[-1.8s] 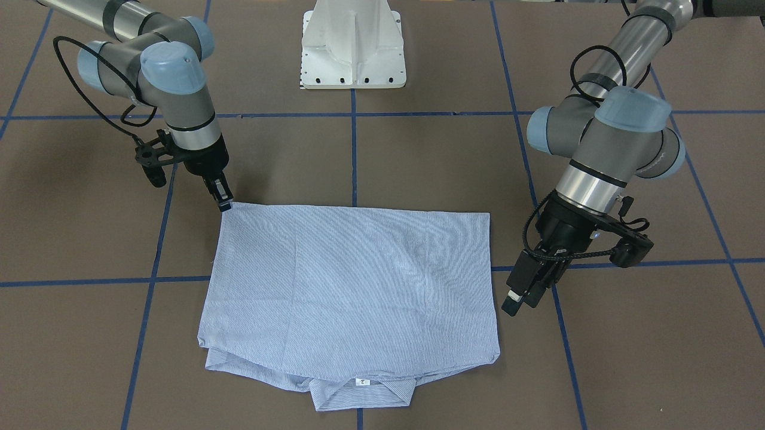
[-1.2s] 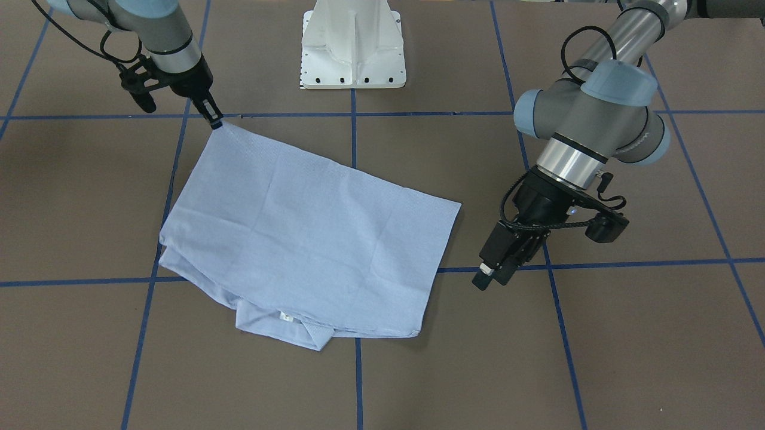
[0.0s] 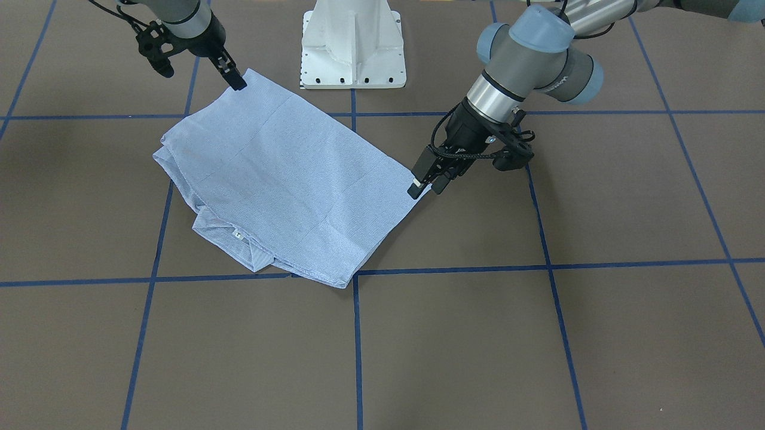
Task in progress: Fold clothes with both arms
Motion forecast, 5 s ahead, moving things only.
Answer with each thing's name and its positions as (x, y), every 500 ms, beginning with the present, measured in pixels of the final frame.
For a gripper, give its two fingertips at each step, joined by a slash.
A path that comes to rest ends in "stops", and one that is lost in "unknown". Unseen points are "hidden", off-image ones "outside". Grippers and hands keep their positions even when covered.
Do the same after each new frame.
light blue striped shirt: (288, 180) (288, 180) (288, 180) (288, 180) (288, 180) (289, 182) (308, 205) (326, 228) (345, 250) (353, 266) (356, 271)
robot's left gripper: (441, 191)/(419, 197) (441, 185)/(419, 188) (438, 181)/(417, 183) (434, 182)/(416, 183) (432, 185)/(418, 187) (427, 190)/(426, 190) (442, 224)/(441, 224) (450, 300)/(449, 300) (459, 347)/(459, 348) (459, 370)/(457, 370) (490, 386)/(468, 389)
robot's right gripper: (237, 138)/(215, 108) (193, 209)/(164, 182) (174, 236)/(142, 208) (172, 240)/(140, 212) (170, 242)/(139, 213) (169, 242)/(138, 214) (170, 243)/(138, 214) (176, 241)/(144, 213) (190, 239)/(157, 213) (205, 238)/(171, 214) (233, 228)/(199, 206)

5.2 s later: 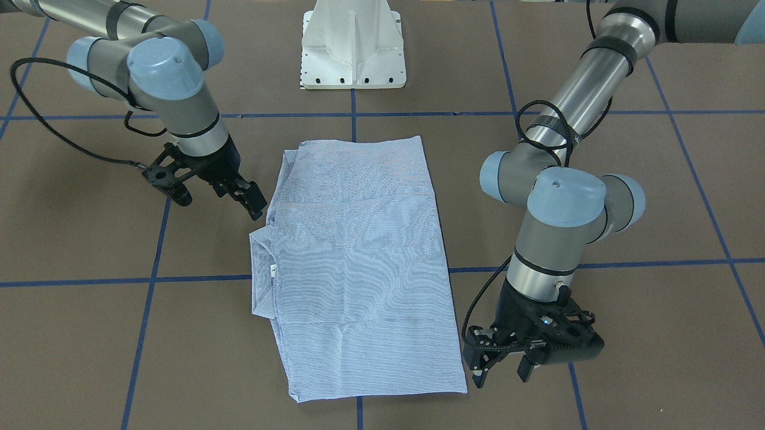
light blue striped shirt: (356, 271) (356, 271) (356, 271) (356, 271) (356, 271) (355, 268) (351, 257) (348, 247) (345, 237) (343, 232) (343, 229)
robot's left gripper: (515, 382)/(477, 387) (531, 355)/(491, 357) (531, 348)/(492, 350) (527, 345)/(488, 348) (523, 343)/(484, 346) (517, 340)/(479, 342) (484, 289)/(449, 289) (435, 185)/(410, 184) (410, 132)/(391, 135) (410, 120)/(393, 124) (409, 115)/(394, 119)
robot's right gripper: (255, 218)/(223, 197) (299, 187)/(276, 165) (310, 171)/(291, 150) (307, 169)/(288, 148) (299, 165)/(289, 154) (294, 159)/(294, 159) (290, 149)/(290, 149) (285, 125)/(285, 125) (281, 119)/(281, 118) stops

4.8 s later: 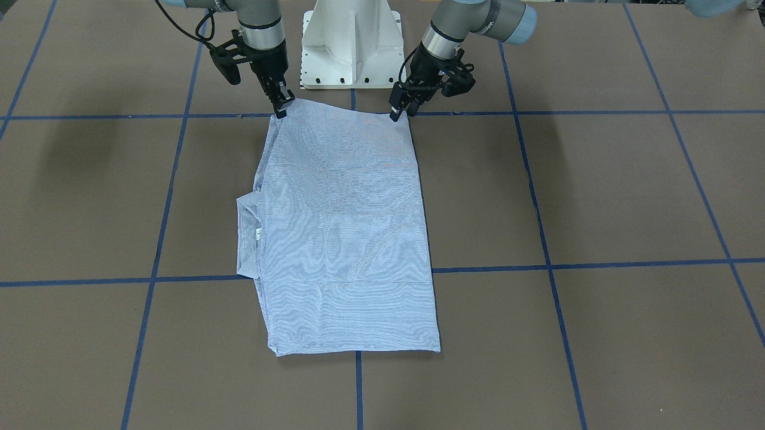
light blue striped shirt: (343, 232) (343, 226) (343, 220) (343, 207) (343, 205) (343, 226) (346, 238) (351, 249) (354, 258) (353, 265) (353, 268)
robot's left gripper: (409, 116)/(393, 121) (406, 116)/(396, 119) (400, 112)/(400, 113) (401, 71)/(401, 71) (404, 91)/(404, 91) (423, 150)/(423, 150) (432, 220)/(432, 220) (439, 273)/(439, 273) (444, 292)/(443, 292) (471, 304)/(450, 311) (481, 296)/(455, 297)
robot's right gripper: (282, 117)/(282, 117) (282, 116)/(282, 116) (282, 115)/(282, 114) (272, 91)/(272, 91) (266, 126)/(266, 126) (264, 192)/(264, 192) (277, 260)/(277, 260) (285, 298)/(285, 298) (290, 318)/(290, 317) (294, 346)/(271, 316) (262, 360)/(229, 324)

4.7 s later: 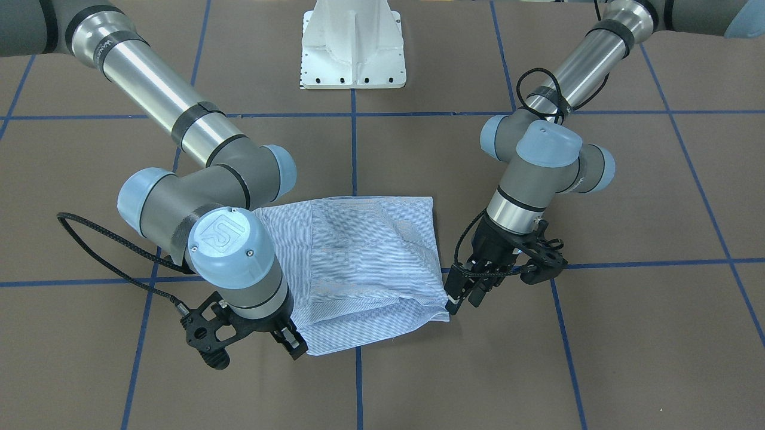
robot's left gripper: (474, 305)/(450, 312) (492, 289)/(464, 286) (577, 272)/(544, 259) (705, 254)/(651, 231) outside/(747, 214) outside outside outside outside outside outside
robot's right gripper: (291, 351)/(263, 316) (233, 360)/(197, 328) (107, 356)/(64, 332) outside outside outside outside outside outside outside outside

